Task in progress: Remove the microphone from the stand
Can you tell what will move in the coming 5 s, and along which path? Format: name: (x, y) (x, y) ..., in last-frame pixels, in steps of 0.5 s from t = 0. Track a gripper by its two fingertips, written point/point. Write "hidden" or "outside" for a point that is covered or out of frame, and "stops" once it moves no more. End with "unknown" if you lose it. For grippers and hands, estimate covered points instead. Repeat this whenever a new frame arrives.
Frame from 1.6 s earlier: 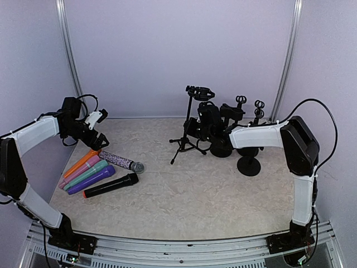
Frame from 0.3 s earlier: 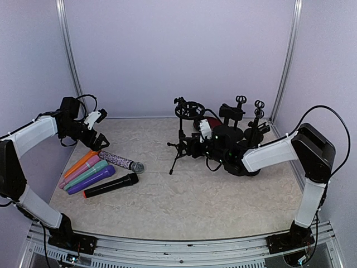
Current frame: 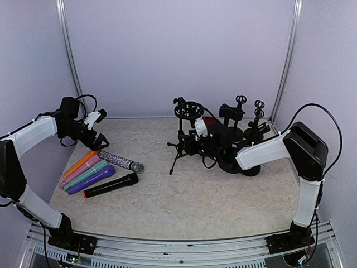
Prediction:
robot's right gripper: (179, 136)/(189, 132) (182, 134)/(190, 131) (181, 137)/(187, 135) (181, 137)/(184, 136) (180, 137)/(183, 137) (179, 137)/(181, 139) (180, 137)/(182, 144) (184, 140)/(191, 143) (179, 134)/(185, 134) (177, 139)/(181, 139) (177, 139)/(179, 139)

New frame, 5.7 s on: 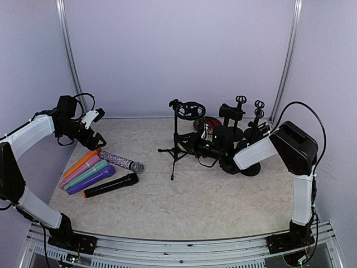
robot's right gripper: (176, 139)/(177, 141) (176, 139)/(178, 145) (180, 141)/(185, 145) (177, 140)/(183, 142) (178, 143)/(182, 142) (176, 141)/(179, 140) (172, 143)/(177, 141) (172, 139)/(175, 138) (170, 135)/(173, 135) (172, 135)/(174, 136) (172, 138)/(173, 140)

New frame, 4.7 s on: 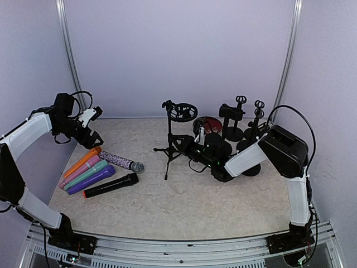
robot's left gripper: (90, 132)/(102, 143) (90, 132)/(102, 143) (90, 132)/(102, 143) (90, 132)/(102, 143) (90, 132)/(102, 143) (90, 132)/(102, 143) (90, 132)/(102, 143) (90, 132)/(101, 143) (90, 133)/(101, 144) (90, 133)/(102, 144) (97, 136)/(108, 146)
robot's right gripper: (172, 138)/(174, 139) (173, 137)/(173, 141) (178, 138)/(181, 145) (171, 141)/(177, 142) (168, 141)/(171, 140) (169, 140)/(171, 139) (171, 140)/(172, 142) (171, 140)/(171, 142) (171, 137)/(175, 145) (176, 140)/(183, 145) (171, 137)/(178, 140)

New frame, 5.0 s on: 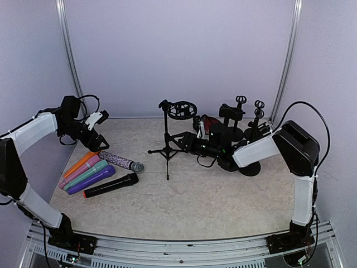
black tripod microphone stand: (172, 135) (172, 135) (172, 135) (172, 132) (172, 132) (171, 130) (168, 128) stops
robot's left gripper: (98, 137)/(109, 147) (105, 141)/(115, 150) (105, 138)/(114, 148) (103, 140)/(113, 150) (100, 140)/(110, 150) (109, 146)/(117, 155) (99, 149)/(107, 159) (94, 150)/(103, 160) (112, 149)/(119, 158) (115, 142)/(122, 152) (115, 140)/(122, 150)
robot's right gripper: (172, 138)/(178, 142) (172, 176)/(178, 176) (161, 179)/(163, 179) (155, 172)/(163, 171) (174, 173)/(178, 172) (161, 171)/(165, 171) (172, 174)/(180, 174) (176, 172)/(186, 172) (171, 140)/(181, 139) (169, 128)/(177, 127) (167, 132)/(174, 130)

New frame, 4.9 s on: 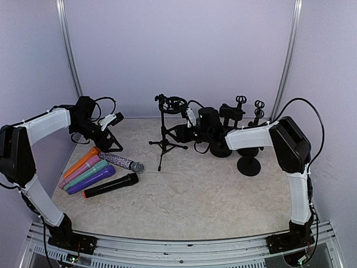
robot's left gripper: (116, 140)/(122, 150) (114, 142)/(121, 152) (112, 140)/(118, 151) (111, 141)/(118, 151) (111, 141)/(118, 152) (111, 142)/(118, 152) (111, 143)/(118, 154) (118, 146)/(124, 157) (129, 143)/(134, 154) (143, 150)/(147, 158) (146, 151)/(149, 156)
robot's right gripper: (167, 132)/(175, 131) (163, 133)/(170, 131) (164, 134)/(169, 132) (164, 133)/(169, 132) (164, 132)/(167, 132) (165, 131)/(167, 131) (165, 133)/(167, 135) (164, 137)/(165, 139) (164, 137)/(165, 142) (171, 149)/(176, 155) (171, 141)/(177, 138)

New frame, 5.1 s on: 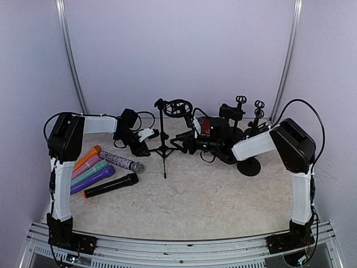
robot's right gripper: (171, 141)/(176, 137) (167, 142)/(172, 135) (163, 141)/(167, 136) (165, 143)/(169, 137) (166, 140)/(170, 135) (164, 137)/(168, 132) (164, 138)/(168, 133) (164, 138)/(167, 135) (165, 138)/(167, 136) (169, 136)/(171, 135) (170, 134)/(171, 135)

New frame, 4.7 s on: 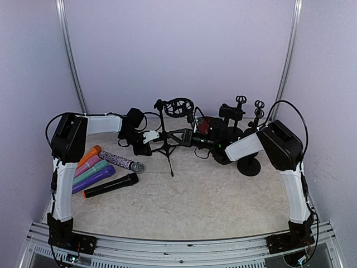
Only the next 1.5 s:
black tripod microphone stand: (170, 132) (171, 127) (173, 122) (175, 119)
robot's left gripper: (149, 152)/(150, 155) (151, 150)/(151, 152) (151, 150)/(152, 151) (146, 145)/(149, 152)
robot's right gripper: (168, 135)/(169, 135) (171, 145)/(176, 147) (176, 131)/(182, 129) (177, 148)/(182, 147)

